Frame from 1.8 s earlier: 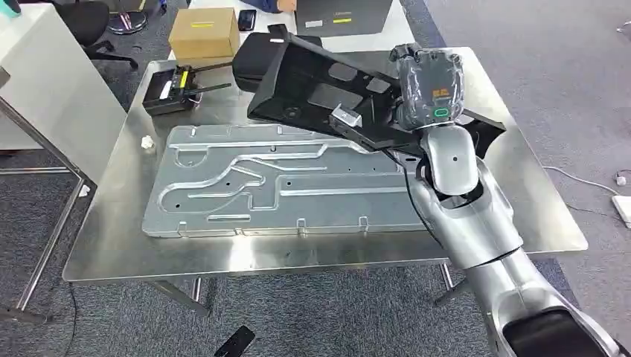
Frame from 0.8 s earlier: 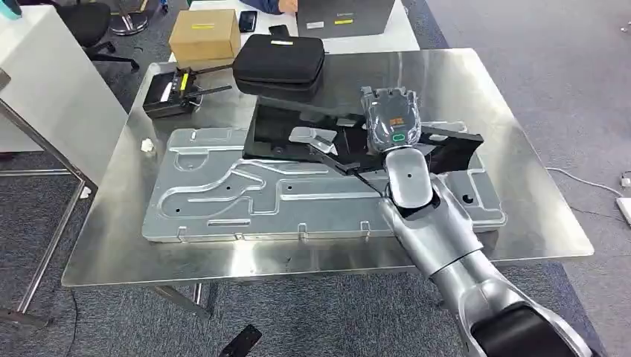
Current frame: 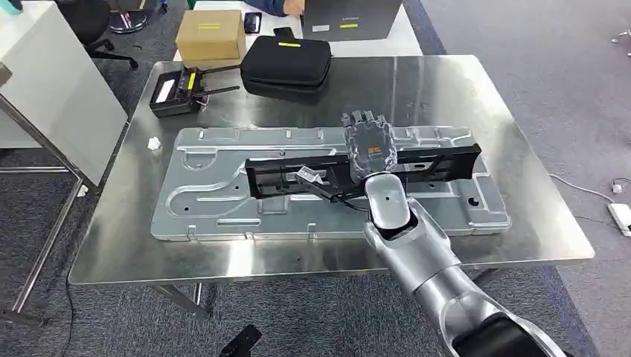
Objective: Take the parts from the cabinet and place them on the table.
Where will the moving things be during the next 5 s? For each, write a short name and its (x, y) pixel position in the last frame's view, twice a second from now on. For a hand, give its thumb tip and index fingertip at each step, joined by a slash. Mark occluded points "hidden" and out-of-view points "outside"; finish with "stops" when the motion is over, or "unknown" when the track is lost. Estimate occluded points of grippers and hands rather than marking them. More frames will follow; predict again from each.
black plastic license plate bracket: (363, 173) (352, 172) (341, 172) (330, 172) (339, 171) (326, 170) (330, 163) (334, 156) (338, 149) (322, 127) (335, 108)
right robot hand: (349, 156)/(346, 116) (337, 155)/(330, 113) (325, 154)/(314, 110) (314, 154)/(298, 106) (305, 155)/(290, 110) (317, 131)/(306, 85) (368, 184)/(377, 131) (419, 237)/(448, 178) (469, 290)/(519, 224) (483, 302)/(537, 244) (490, 313)/(547, 254)

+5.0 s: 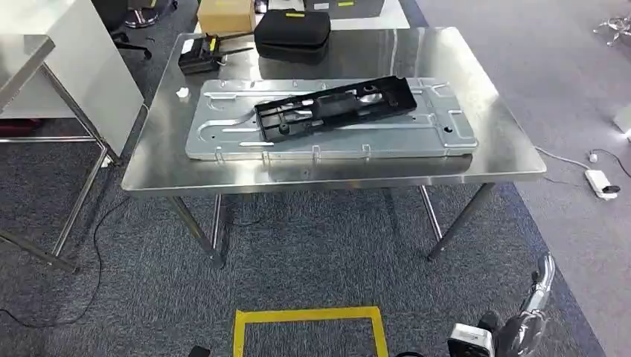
black plastic license plate bracket: (335, 108) (331, 91) (326, 74) (321, 57) (334, 42) (316, 36) (297, 29) (248, 32) (190, 40) (130, 54) (63, 73)
right robot hand: (490, 313)/(547, 254) (495, 313)/(552, 257) (499, 314)/(557, 259) (504, 315)/(562, 261) (528, 322)/(578, 282) outside outside outside outside outside outside

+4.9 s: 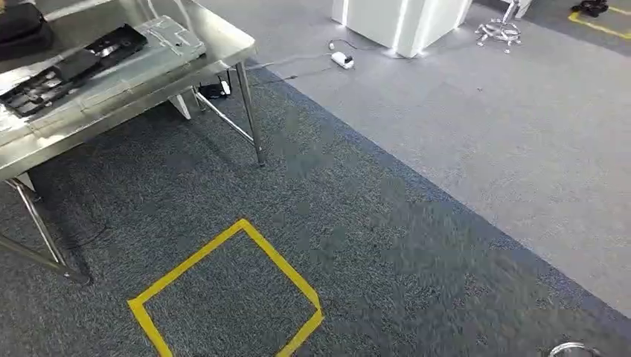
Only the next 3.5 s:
black plastic license plate bracket: (75, 71) (21, 80) (4, 87) hidden hidden hidden hidden hidden

